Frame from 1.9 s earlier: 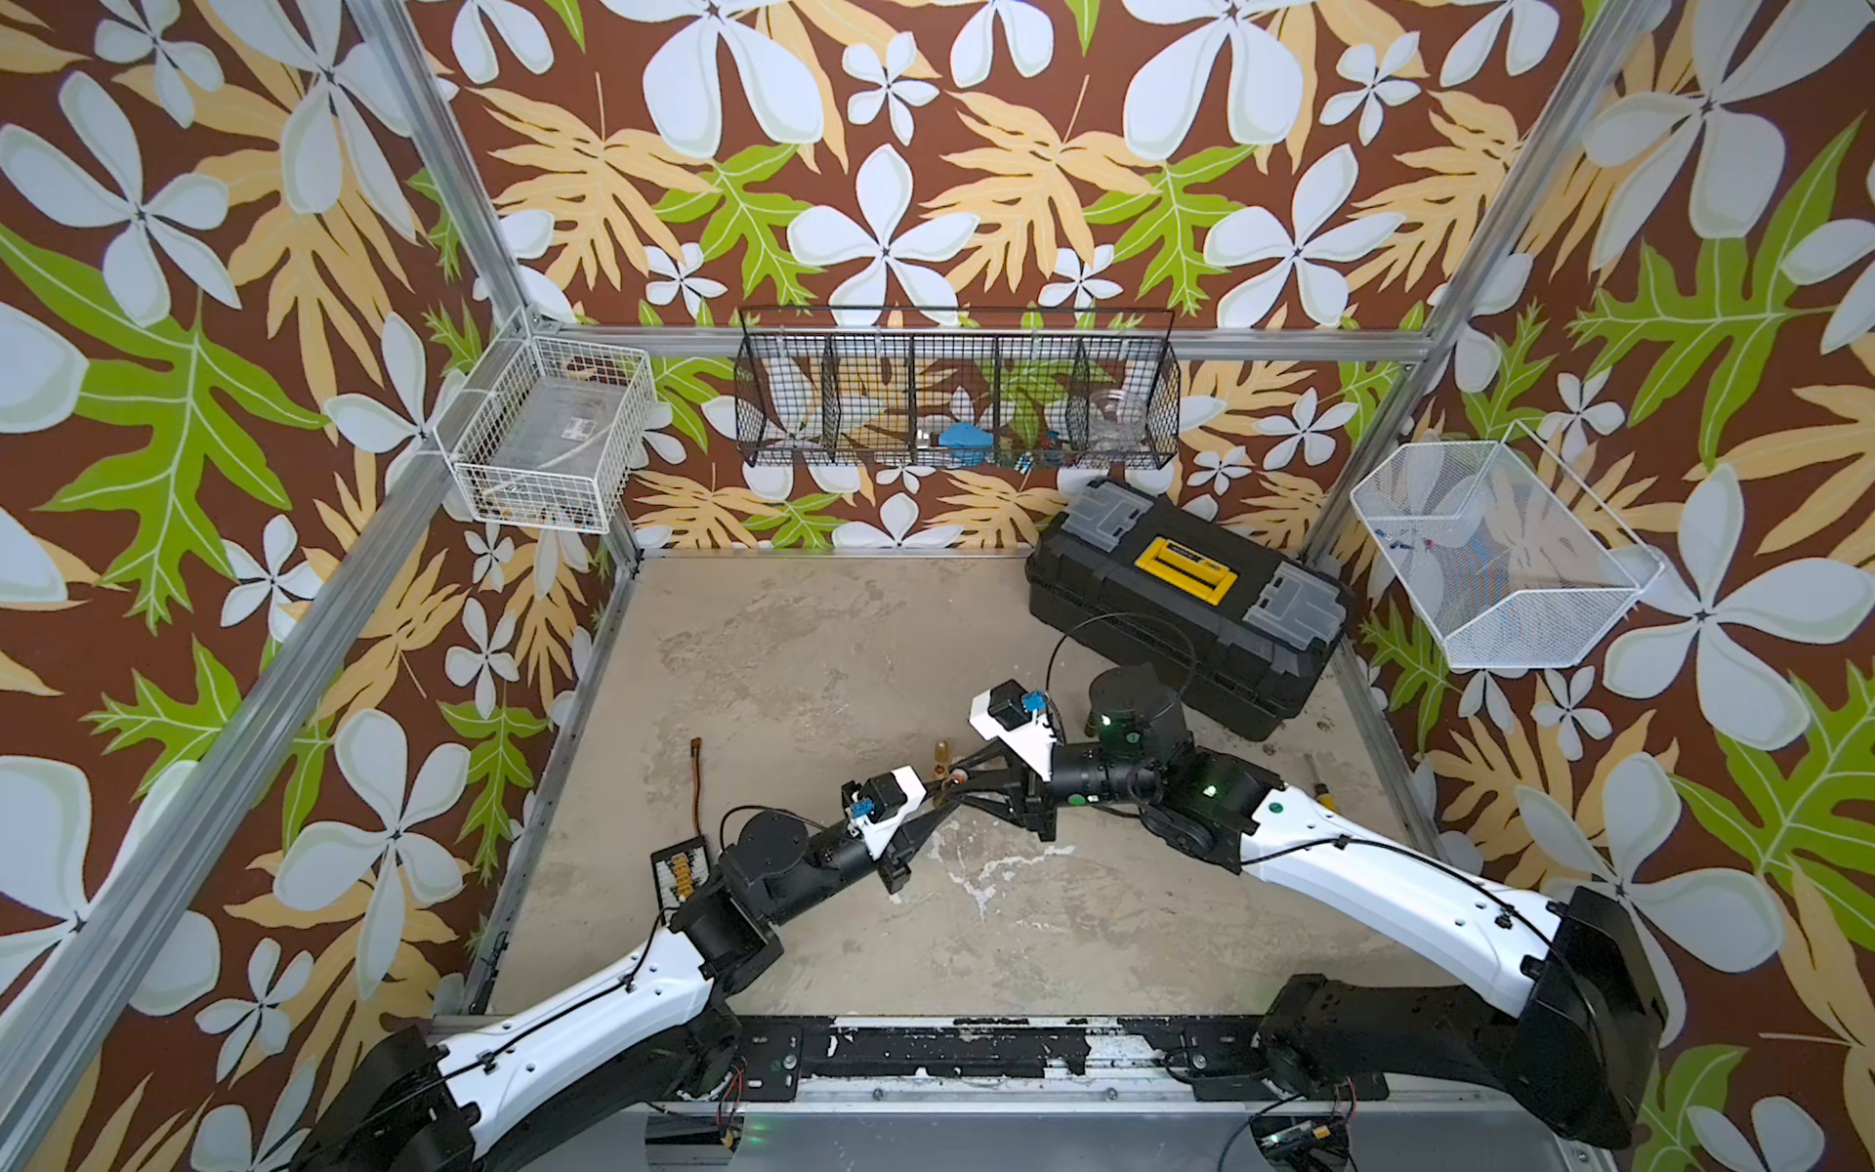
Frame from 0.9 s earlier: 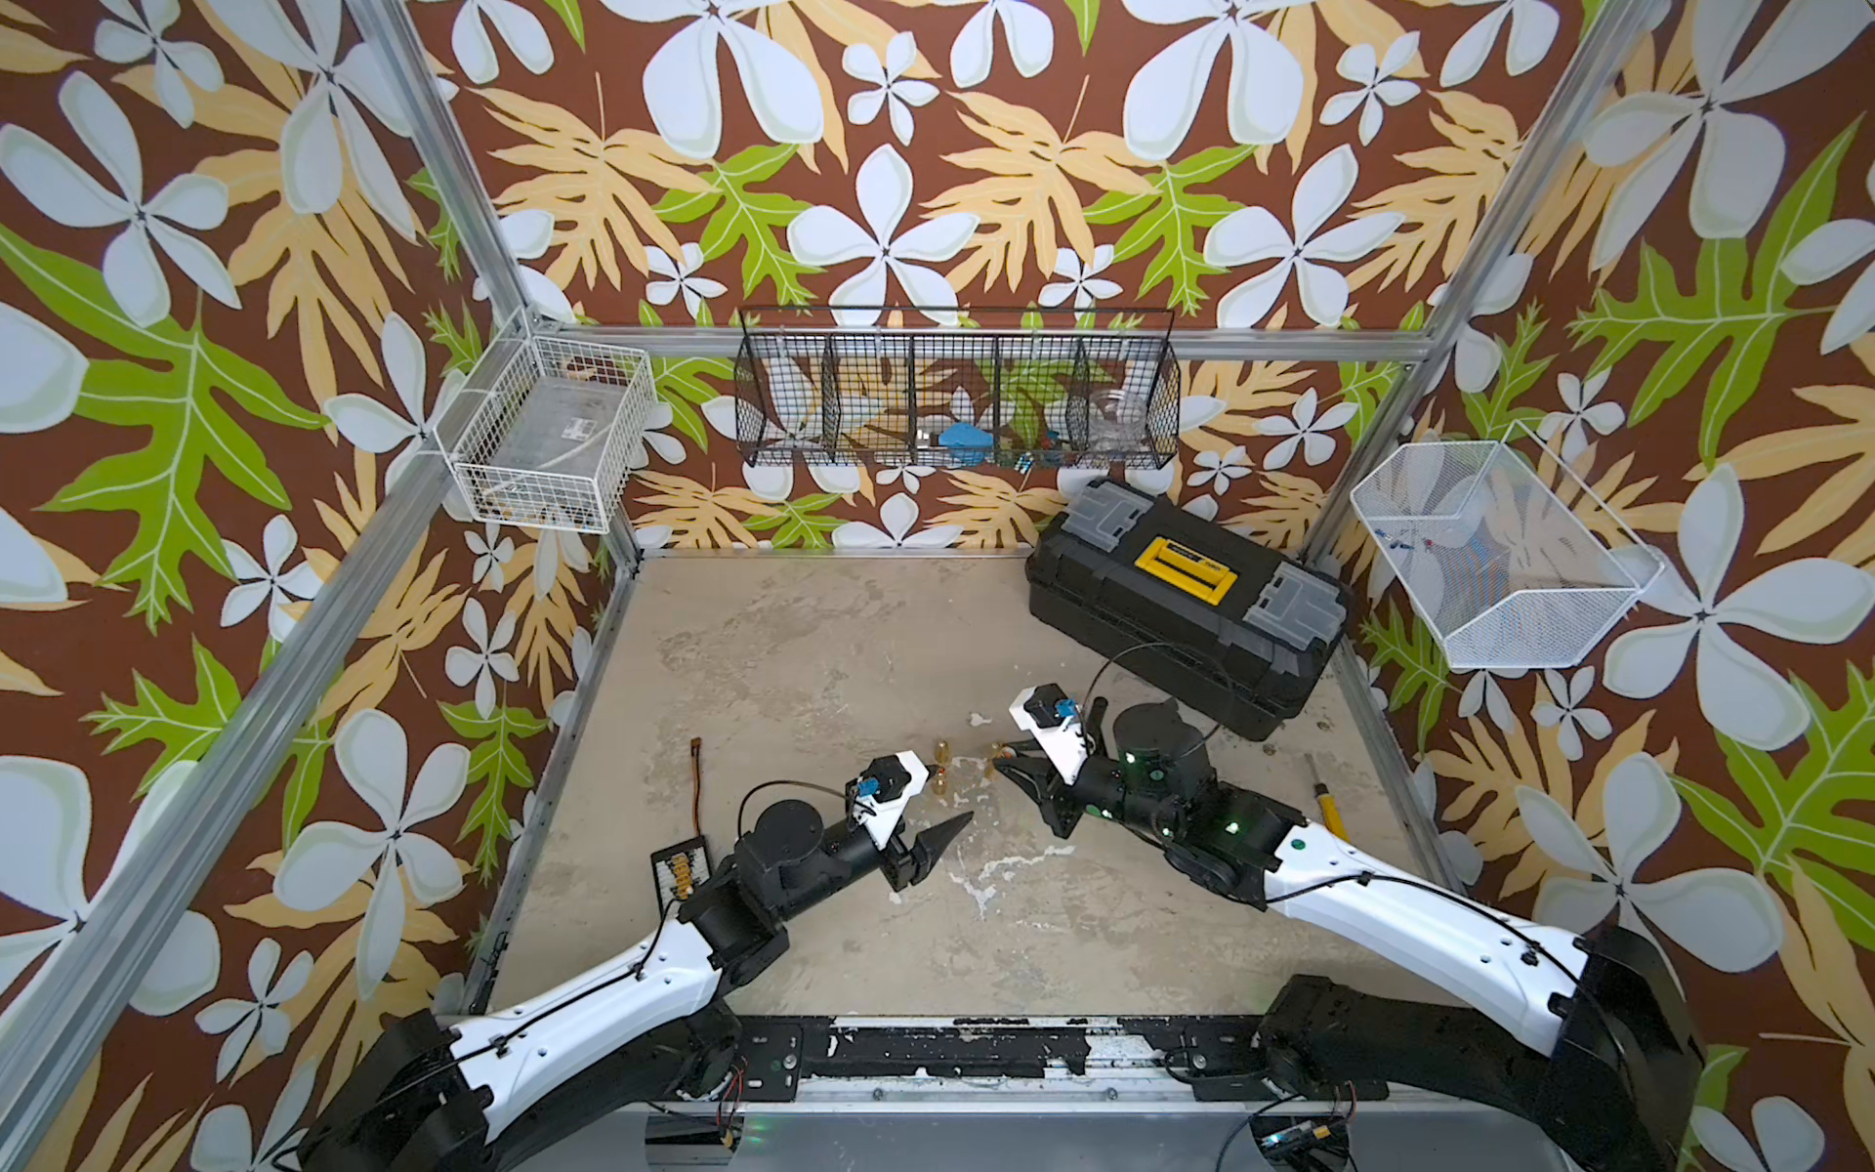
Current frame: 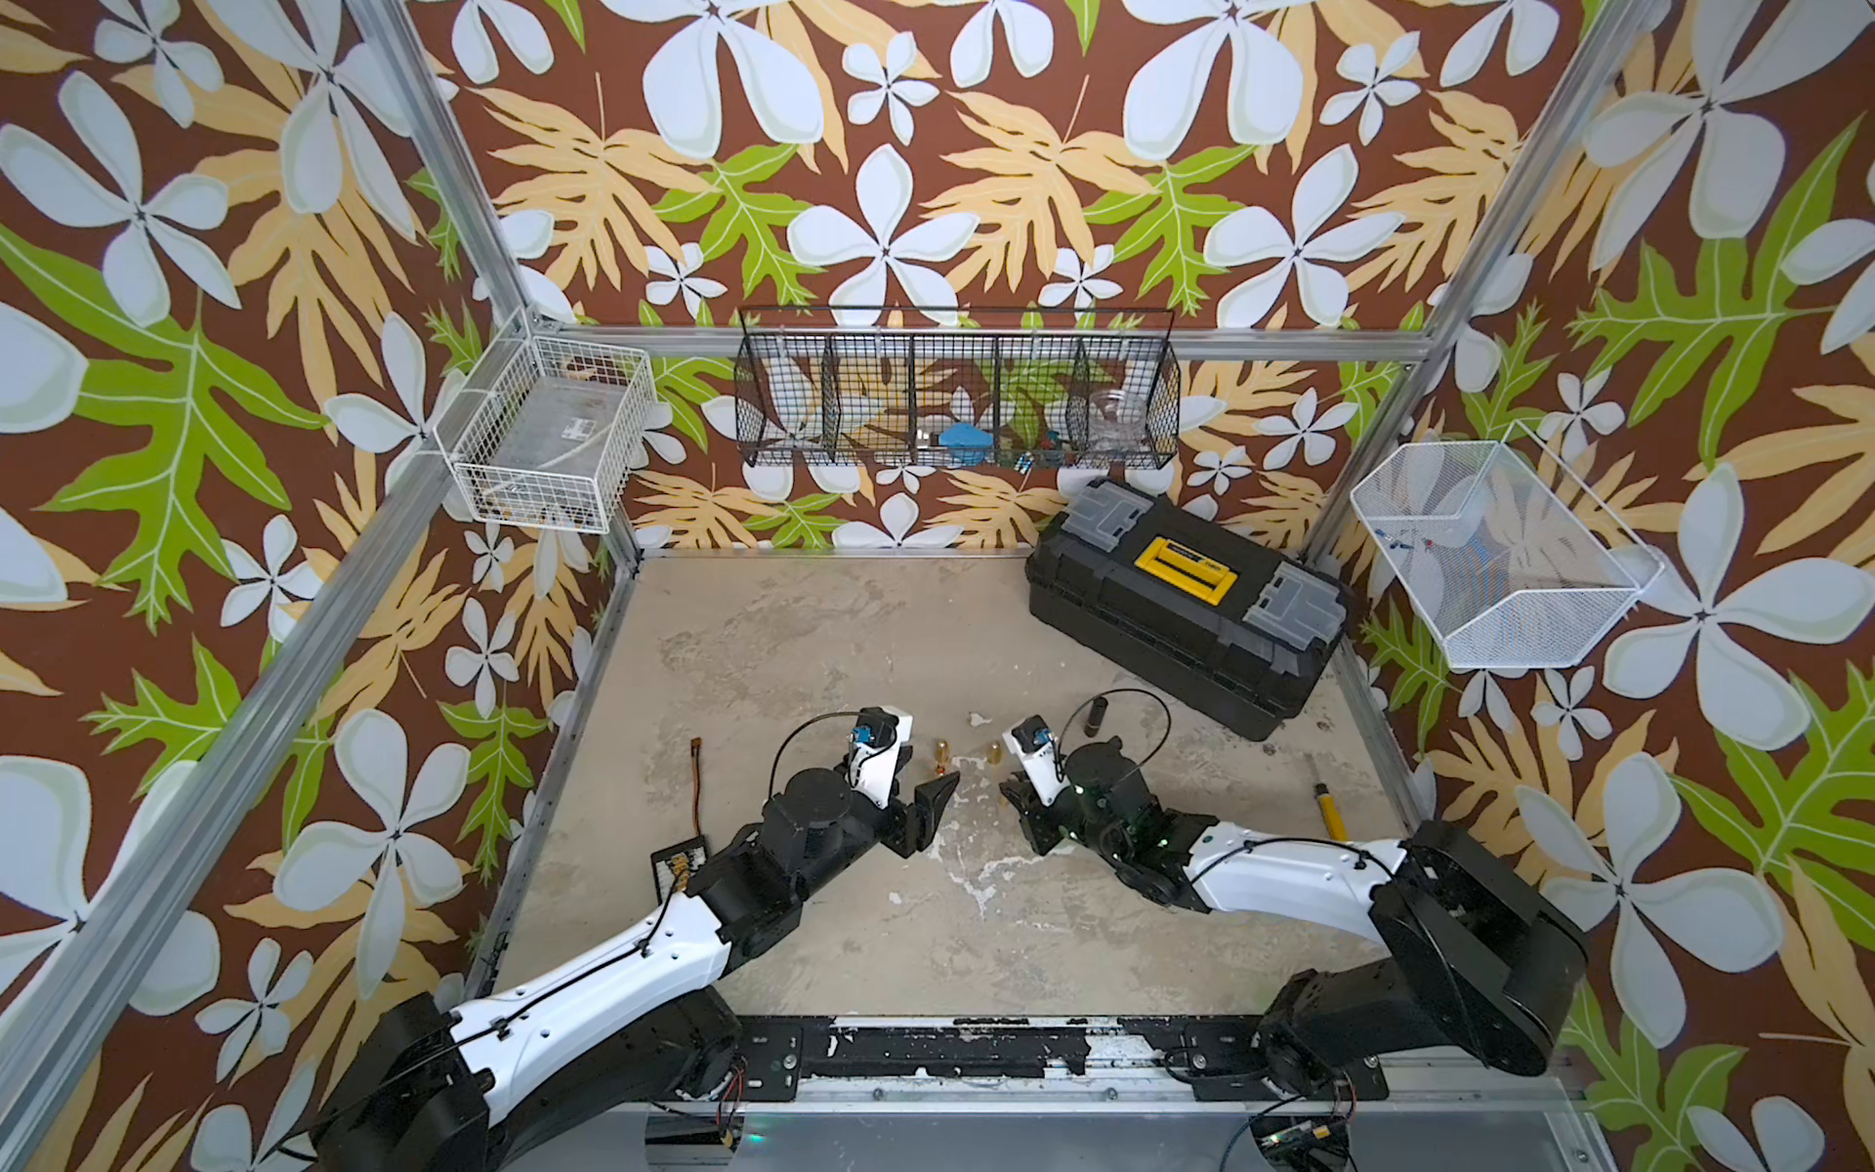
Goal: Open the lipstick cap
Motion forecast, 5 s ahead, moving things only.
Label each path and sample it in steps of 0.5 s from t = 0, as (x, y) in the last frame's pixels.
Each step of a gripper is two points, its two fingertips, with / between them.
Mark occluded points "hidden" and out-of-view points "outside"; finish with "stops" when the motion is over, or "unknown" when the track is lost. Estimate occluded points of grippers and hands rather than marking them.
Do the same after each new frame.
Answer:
robot's left gripper: (912, 752)/(957, 777) (906, 749)/(952, 775) (901, 747)/(950, 776) (899, 746)/(950, 779) (899, 747)/(951, 782) (900, 748)/(952, 783) (915, 750)/(965, 789) (972, 758)/(1024, 807) (1008, 754)/(1059, 798) stops
robot's right gripper: (1003, 787)/(1011, 780) (995, 784)/(1004, 778) (997, 785)/(1007, 778) (996, 784)/(1005, 776) (992, 786)/(1008, 774) (994, 783)/(1012, 770) (1003, 769)/(1024, 755) (1086, 704)/(1116, 698) stops

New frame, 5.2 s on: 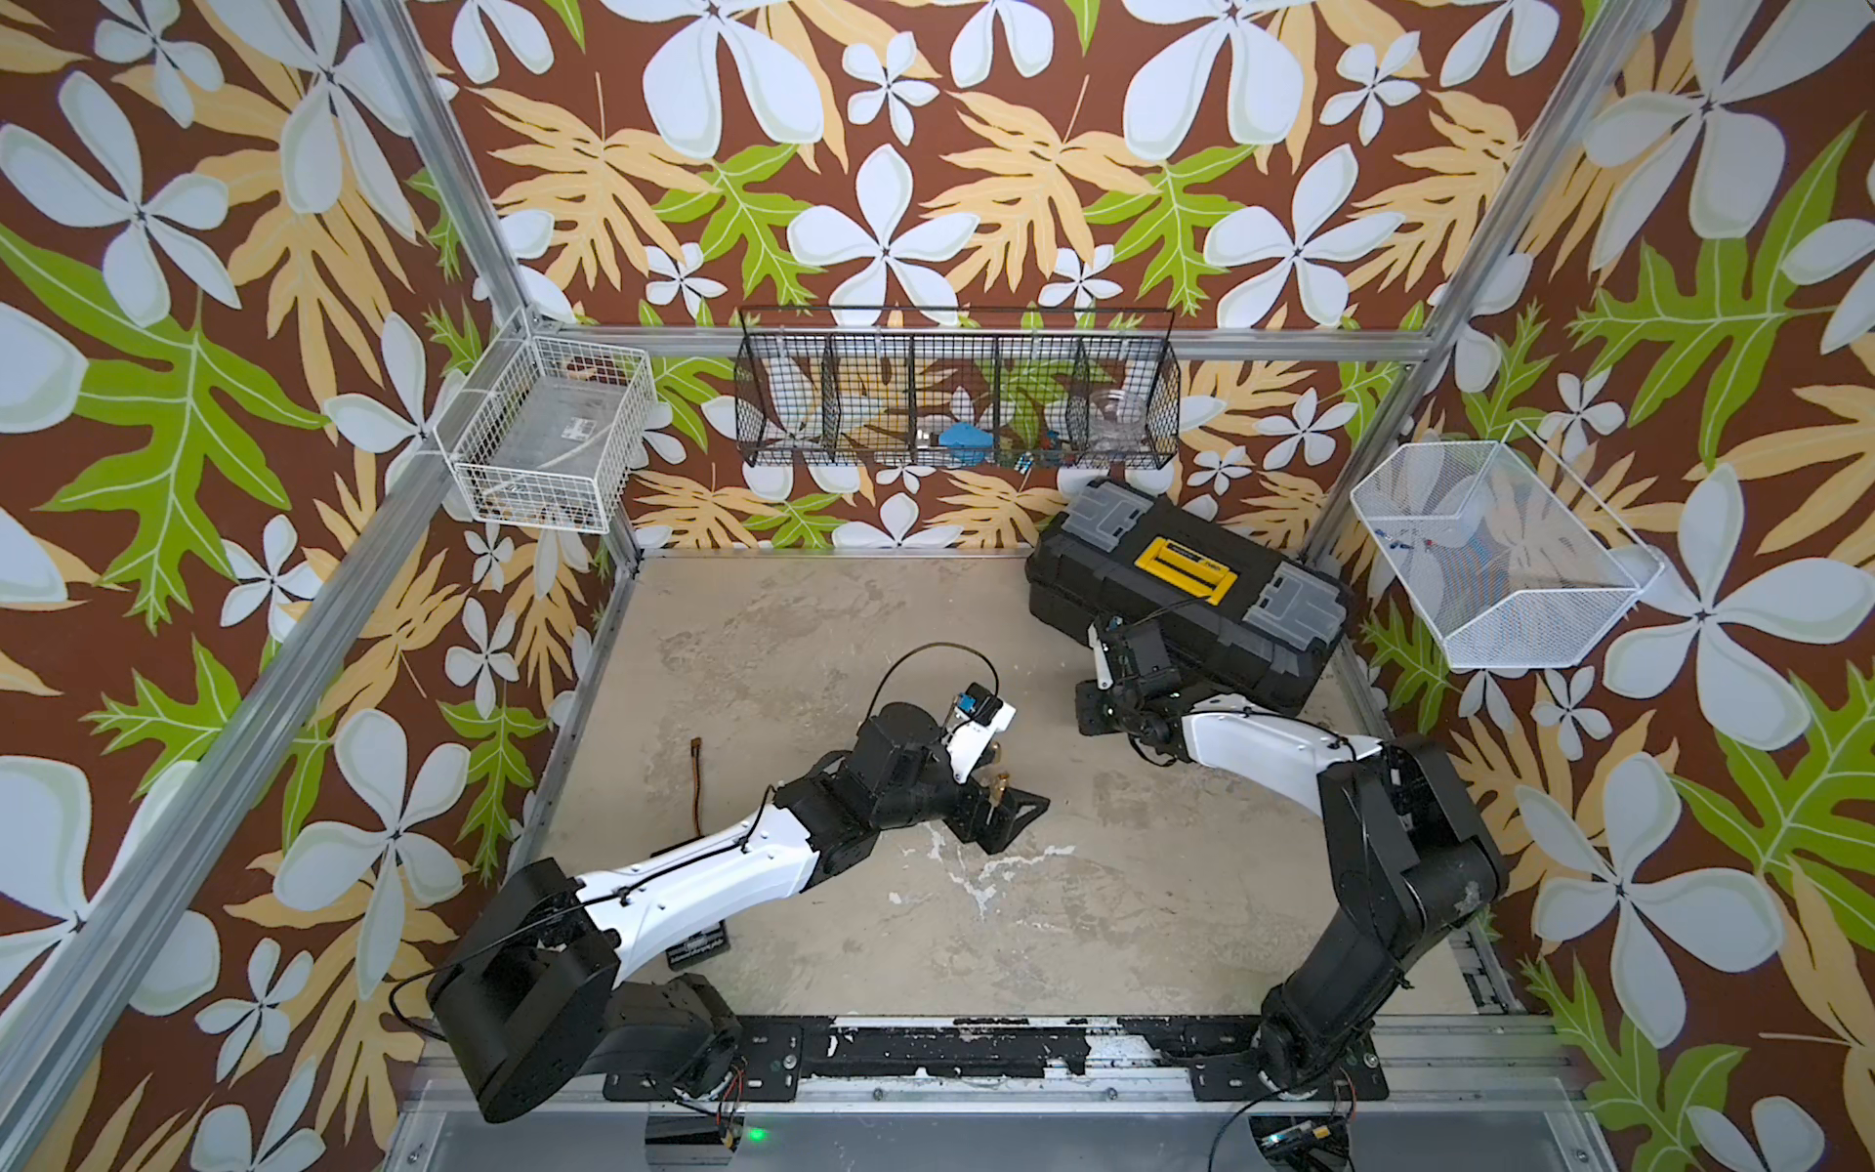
black lipstick cap: hidden hidden (1078, 712) (1046, 747) (1047, 748) (1048, 749) (1046, 747) (1047, 743) (1052, 735) (1075, 703) (1061, 732)
black and copper lipstick base: (1093, 721) (1090, 718) (1066, 721) (1034, 756) (1035, 758) (1036, 761) (1034, 758) (1034, 755) (1031, 753) (1025, 762) (994, 762)
robot's left gripper: (996, 757)/(1047, 805) (985, 747)/(1039, 795) (966, 726)/(1022, 781) (998, 735)/(1031, 796) (1019, 739)/(1043, 792) (1029, 742)/(1050, 789) (1035, 757)/(1044, 776) (1036, 758)/(1044, 774) (1034, 757)/(1042, 773) (1019, 767)/(1028, 783) (986, 767)/(996, 783)
robot's right gripper: (1082, 701)/(1101, 699) (1086, 692)/(1100, 690) (1070, 699)/(1081, 695) (1043, 730)/(1051, 723) (1045, 734)/(1052, 725) (1041, 739)/(1048, 730) (1037, 739)/(1045, 730) (1035, 742)/(1045, 729) (1040, 733)/(1047, 726) (1071, 694)/(1081, 687) (1061, 724)/(1072, 719)

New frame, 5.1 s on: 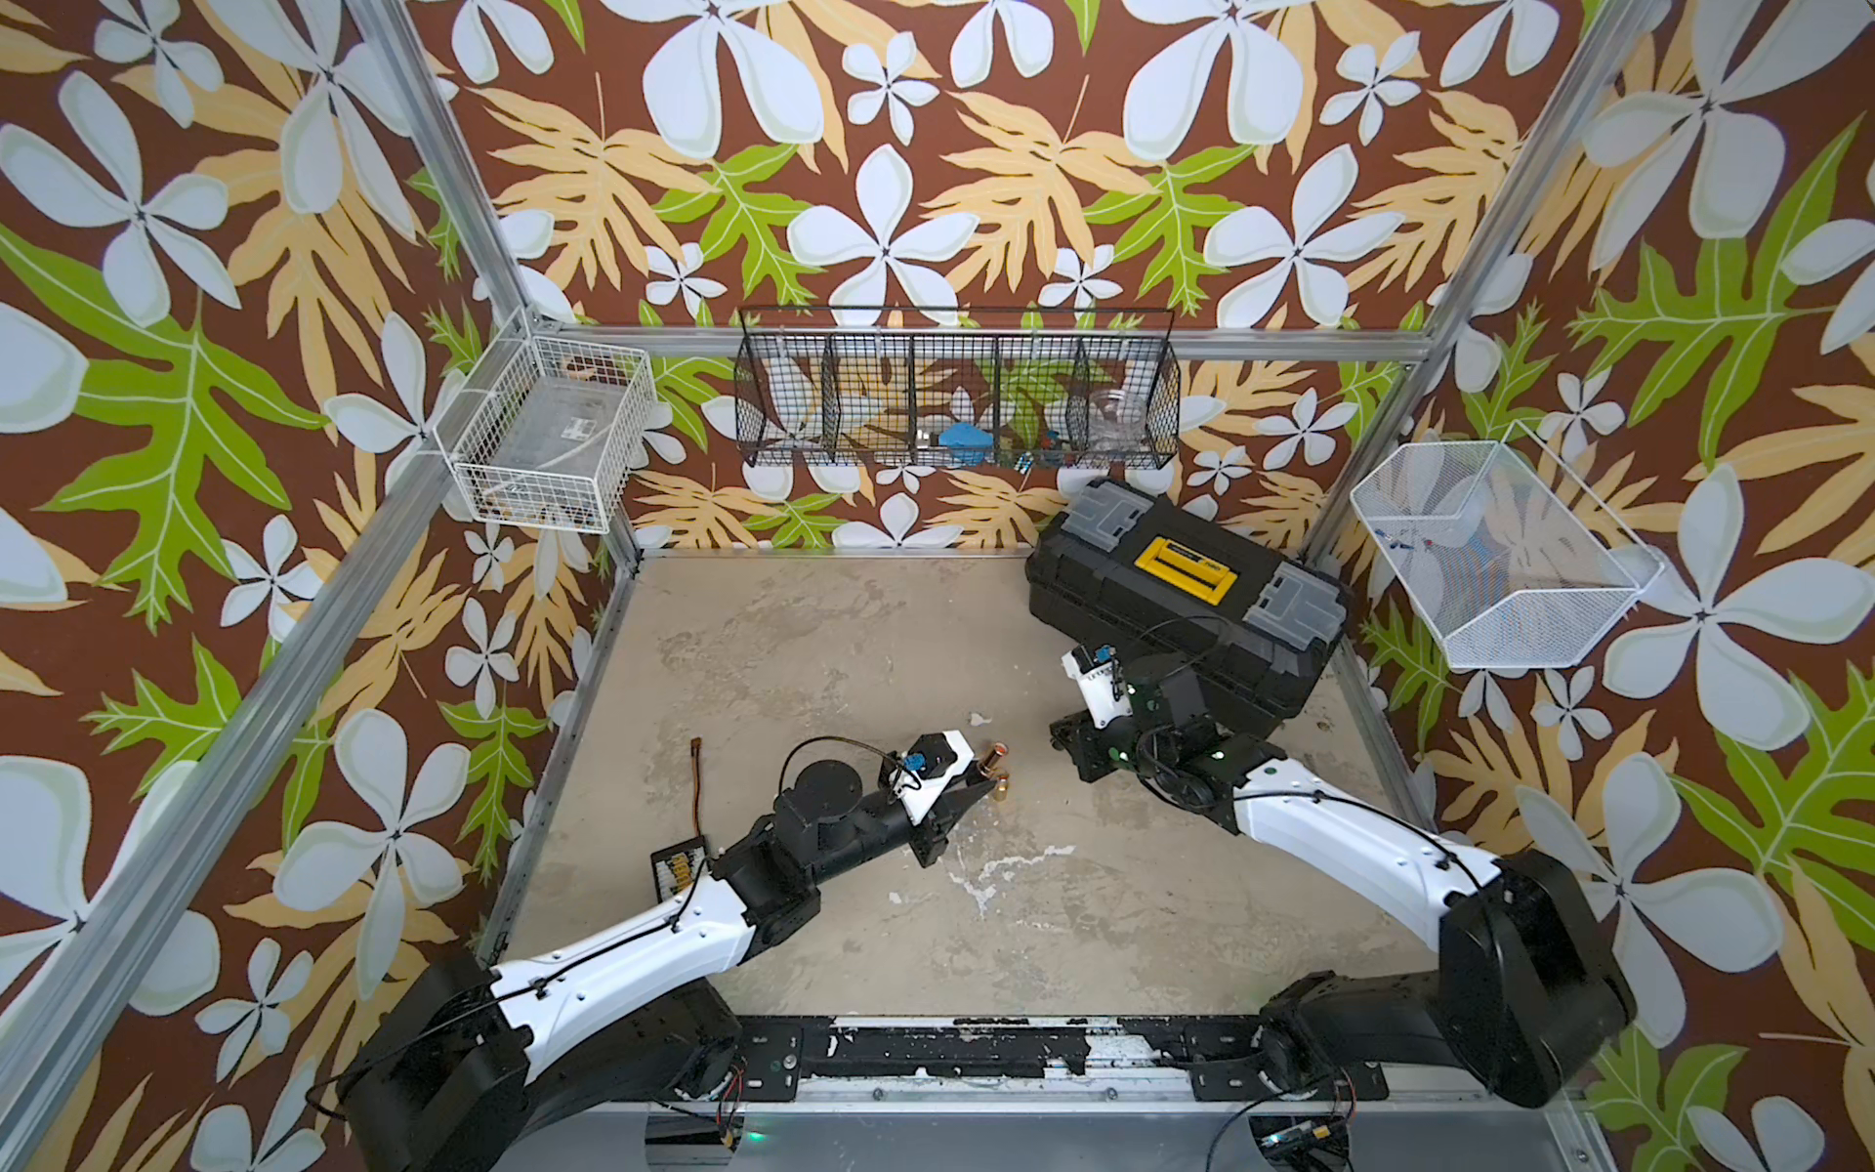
robot's right gripper: (1052, 730)/(1063, 725) (1030, 745)/(1041, 740) (1031, 741)/(1042, 736) (1027, 744)/(1041, 738) (1024, 739)/(1051, 727) (1035, 709)/(1056, 691) (1011, 762)/(1019, 726) (995, 781)/(999, 752) (992, 778)/(994, 759) (994, 776)/(996, 762) (1005, 759)/(1010, 747)

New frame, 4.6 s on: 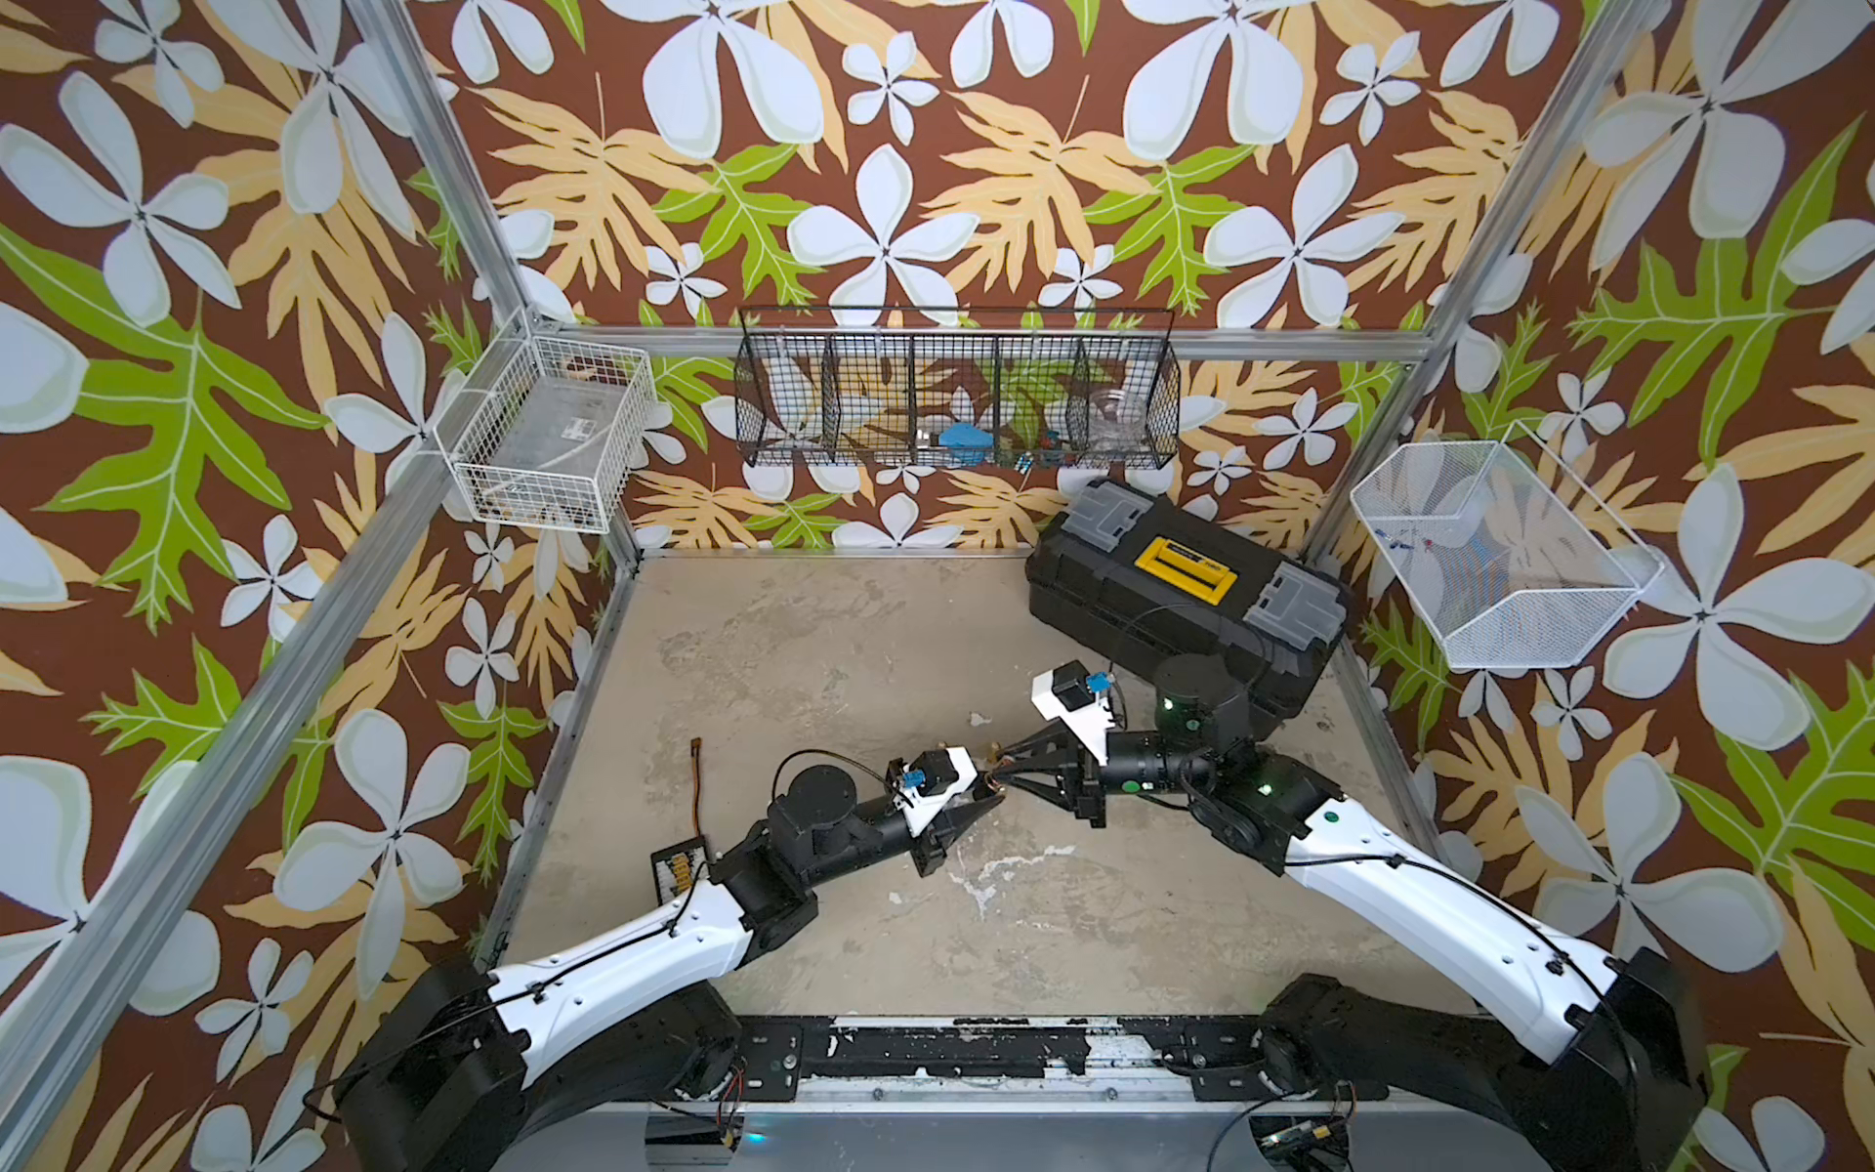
black and copper lipstick base: (990, 774) (1012, 776) (1034, 778) (1050, 781) stops
robot's left gripper: (990, 775)/(1001, 797) (982, 766)/(1006, 810) (970, 760)/(997, 802) (965, 755)/(994, 800) (964, 758)/(1003, 824) (968, 776)/(1008, 848) (966, 773)/(1007, 844) (961, 767)/(1004, 838) (881, 708)/(947, 753) (744, 704)/(820, 708) (710, 730)/(783, 725)
robot's right gripper: (995, 774)/(997, 760) (1013, 756)/(1019, 745) (1046, 770)/(1056, 762) (1046, 770)/(1057, 763) (1044, 775)/(1056, 768) (1043, 775)/(1054, 768) (1042, 774)/(1057, 765) (1041, 758)/(1073, 740) (1149, 693)/(1217, 687) (1203, 724)/(1271, 727) (1184, 717)/(1257, 715)

